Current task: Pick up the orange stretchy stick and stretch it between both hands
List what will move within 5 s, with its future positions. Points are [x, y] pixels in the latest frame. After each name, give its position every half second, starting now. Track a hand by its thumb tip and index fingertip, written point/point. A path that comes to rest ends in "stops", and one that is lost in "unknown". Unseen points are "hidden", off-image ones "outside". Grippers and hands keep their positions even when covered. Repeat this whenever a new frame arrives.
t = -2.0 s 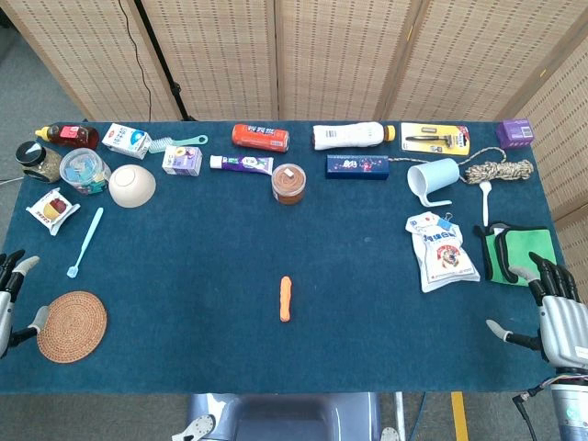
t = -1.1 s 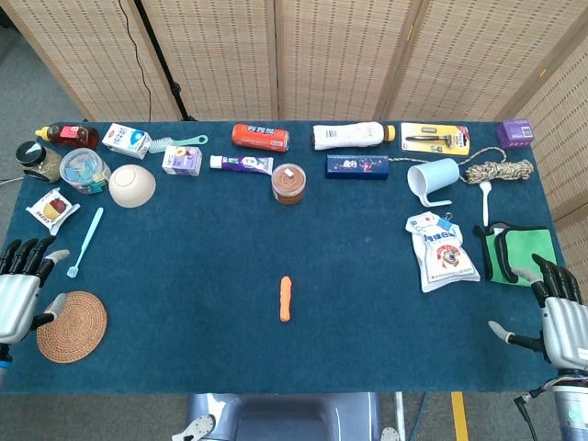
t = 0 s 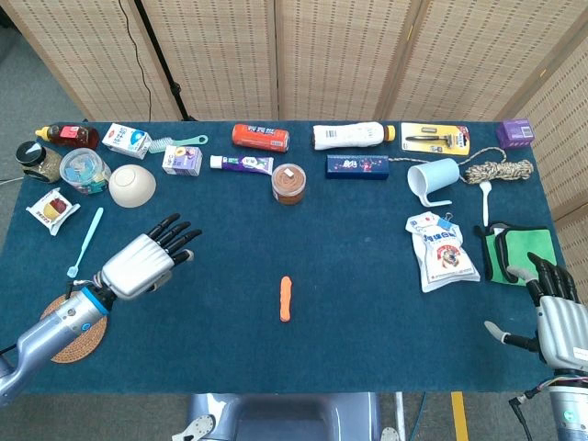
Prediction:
orange stretchy stick: [286, 299] [286, 299] [286, 299] [286, 299] [286, 299] [286, 299] [284, 298] [284, 297] [286, 291] [279, 270] [254, 241]
left robot hand: [170, 274]/[192, 255] [219, 277]/[241, 263] [251, 284]/[274, 272] [273, 288]/[294, 278] [284, 287]/[305, 278] [285, 286]/[305, 278] [285, 284]/[302, 280] [285, 282]/[299, 279] [286, 276]/[299, 273] [277, 255]/[290, 251] [251, 225]/[263, 221]
right robot hand: [485, 322]/[507, 268] [490, 322]/[513, 267] [494, 322]/[520, 267] [501, 323]/[527, 269] [508, 325]/[537, 272] [514, 326]/[544, 273] [516, 326]/[546, 273] [515, 326]/[546, 273] [513, 324]/[543, 271] [498, 318]/[524, 263] [452, 304]/[464, 255]

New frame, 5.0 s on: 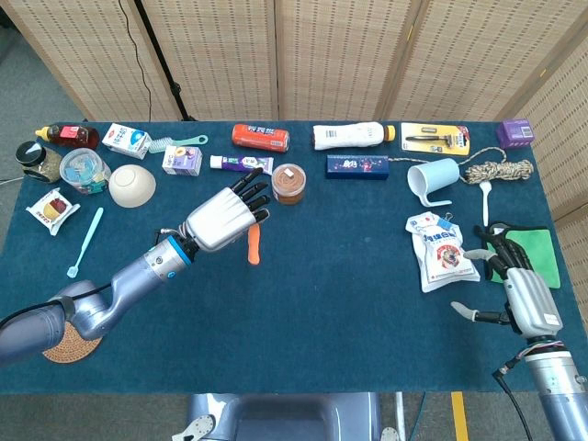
orange stretchy stick: [254, 241] [253, 240] [263, 244] [276, 251] [283, 257] [288, 261] [292, 264] stops
left robot hand: [251, 225]/[263, 221] [250, 224]/[262, 220] [263, 227]/[275, 224] [276, 234]/[288, 231] [284, 241]/[296, 238] [288, 244]/[300, 243] [293, 247]/[305, 246] stops
right robot hand: [452, 304]/[464, 255] [404, 299]/[408, 257] [373, 296]/[373, 260] [339, 295]/[334, 266] [316, 290]/[311, 268] [306, 286]/[301, 266] [294, 285]/[296, 265] [289, 283]/[295, 265] [289, 282]/[295, 266] stops

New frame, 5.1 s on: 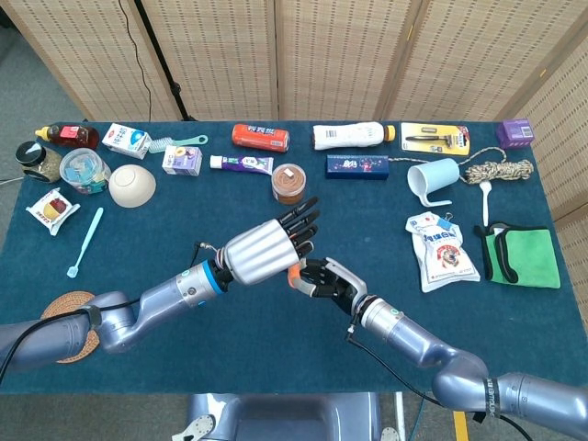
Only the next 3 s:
orange stretchy stick: [295, 264] [294, 262] [295, 259] [295, 257] [294, 255] [292, 251] [282, 241]
left robot hand: [293, 248]/[305, 248] [291, 245]/[303, 245] [289, 241]/[301, 241] [285, 237]/[297, 236] [278, 232]/[290, 230] [269, 224]/[281, 221] [249, 211]/[261, 206]
right robot hand: [293, 280]/[298, 267] [294, 280]/[299, 267] [298, 279]/[300, 269] [302, 280]/[303, 270] [307, 281]/[307, 273] [315, 283]/[311, 277] [326, 285]/[319, 286]

